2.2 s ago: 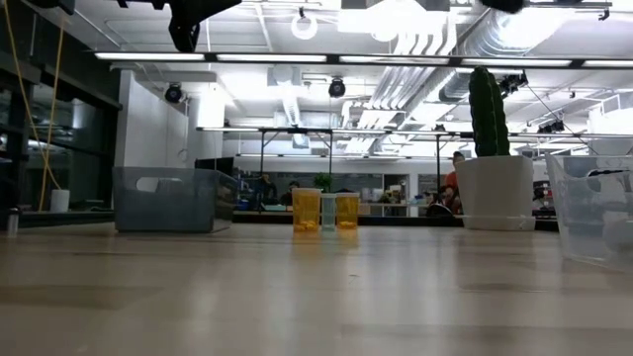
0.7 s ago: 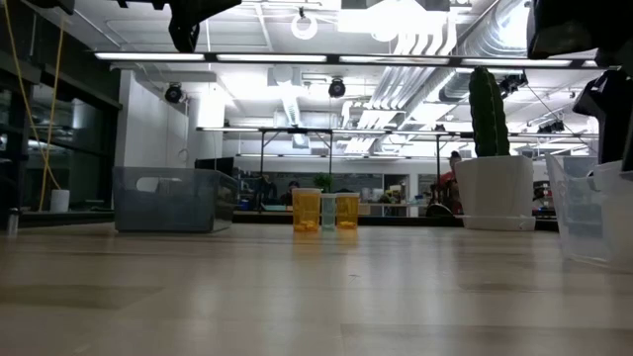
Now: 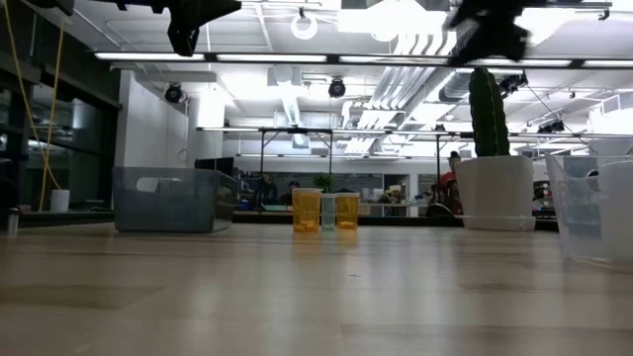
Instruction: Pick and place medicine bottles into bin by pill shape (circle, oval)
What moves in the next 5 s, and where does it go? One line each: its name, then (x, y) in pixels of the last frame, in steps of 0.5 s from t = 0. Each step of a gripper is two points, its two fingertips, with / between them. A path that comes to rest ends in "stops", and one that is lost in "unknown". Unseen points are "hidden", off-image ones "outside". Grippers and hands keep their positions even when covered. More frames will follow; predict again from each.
robot's left gripper: (241, 4)/outside (241, 5)/outside (241, 4)/outside (164, 22)/outside (17, 96)/outside outside outside outside outside outside outside
robot's right gripper: (439, 34)/(443, 68) (308, 2)/(314, 35) outside/(313, 27) (309, 3)/(314, 33) (312, 17)/(318, 46) (315, 27)/(321, 54) stops

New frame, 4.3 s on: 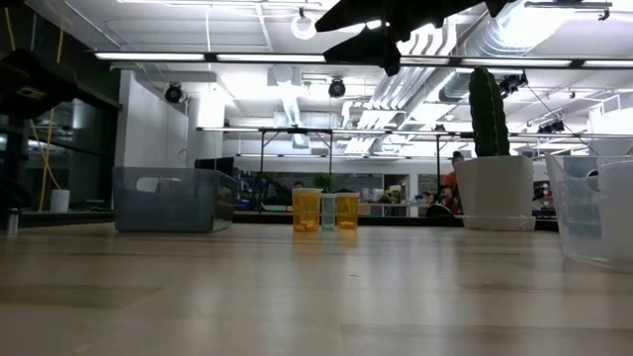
translucent green pill bottle: hidden hidden hidden (245, 15) (284, 11) (204, 119) (173, 182) (174, 200) (174, 210) stops
robot's left gripper: outside outside (94, 102)/(72, 93) outside (270, 4)/outside (193, 115)/(196, 114) (178, 176)/(183, 177) (180, 192)/(184, 194) (175, 183)/(183, 186) (221, 66)/(228, 46) (220, 28)/outside
robot's right gripper: (315, 31)/(323, 58) (315, 32)/(323, 58) (317, 30)/(324, 58) (329, 15)/(334, 45) (328, 14)/(333, 45) (328, 15)/(334, 45) (328, 22)/(335, 50) stops

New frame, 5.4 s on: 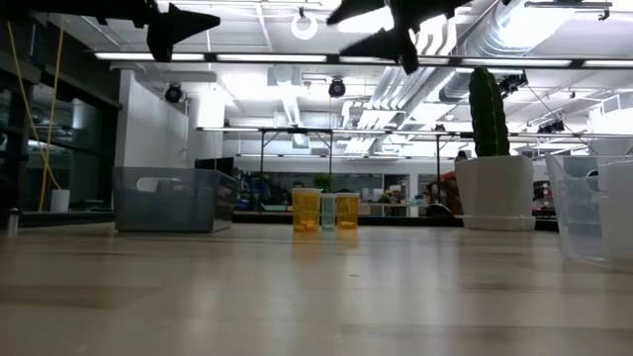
translucent green pill bottle: (328, 212) (328, 212) (328, 212) (328, 212) (328, 212) (328, 212) (328, 212) (352, 184) (375, 156) (384, 118) (384, 75)
robot's right gripper: (326, 28)/(339, 57) (332, 125)/(352, 145) (313, 169)/(337, 176) (316, 187)/(341, 192) (318, 194)/(336, 198) (315, 197)/(334, 201) (316, 199)/(334, 203) (319, 200)/(329, 202) (359, 158)/(366, 158) (380, 65)/(384, 75) (381, 48)/(385, 58)

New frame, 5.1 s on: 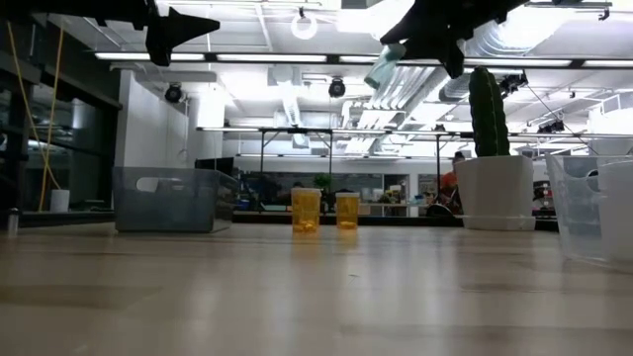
robot's right gripper: (381, 45)/(384, 56) outside outside outside outside outside/(560, 37) (352, 59)/(359, 87) (341, 57)/(347, 78) (338, 87)/(348, 106) (292, 134)/(311, 145) (305, 125)/(320, 144)

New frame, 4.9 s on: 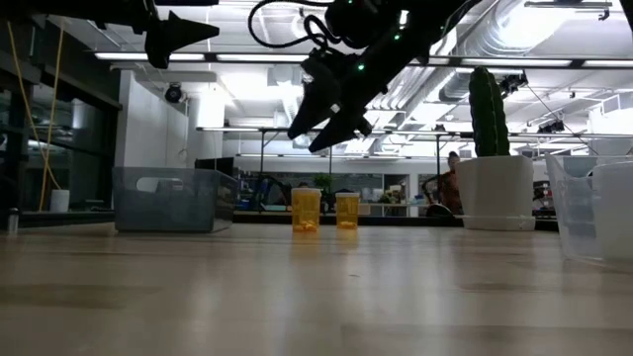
translucent green pill bottle: hidden hidden hidden hidden hidden hidden hidden (463, 49) (320, 36) (312, 48) (302, 53)
robot's left gripper: (219, 30)/(219, 3) (219, 31)/(219, 8) (218, 32)/(220, 9) (218, 32)/(220, 9) (218, 32)/(220, 9) (218, 33)/(220, 10) (218, 33)/(220, 10) (219, 21)/outside (218, 15)/outside (258, 50)/(255, 19) (308, 70)/(307, 36)
robot's right gripper: (288, 136)/(308, 150) outside/(476, 55) outside outside outside outside outside (438, 30)/(443, 43) (323, 27)/(328, 38) (314, 50)/(318, 61) (311, 42)/(314, 55)

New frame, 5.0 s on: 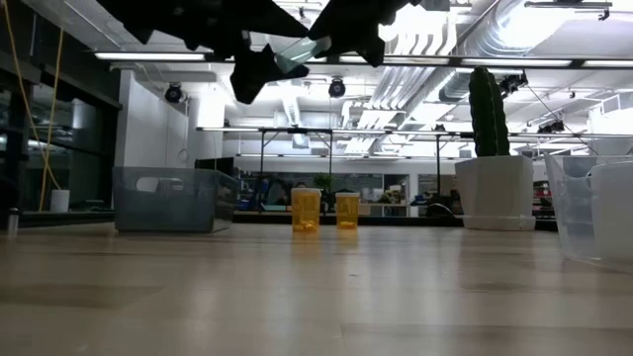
translucent green pill bottle: (302, 53) (302, 53) (302, 53) (301, 51) (301, 49) (242, 24) (194, 93) (189, 156) (185, 187) (178, 202) (172, 214)
robot's left gripper: (308, 70)/(307, 36) (313, 64)/(312, 38) (313, 60)/(312, 44) (313, 58)/(312, 46) (314, 58)/(313, 45) (255, 39)/(256, 31) (191, 104)/(194, 98) (181, 173)/(184, 171) (179, 195)/(182, 194) (177, 196)/(180, 195) (181, 186)/(185, 182)
robot's right gripper: (311, 42)/(314, 55) (311, 43)/(314, 55) (311, 42)/(314, 54) (311, 42)/(314, 55) (310, 37)/(317, 62) (327, 12)/(339, 37) (327, 23)/(341, 44) stops

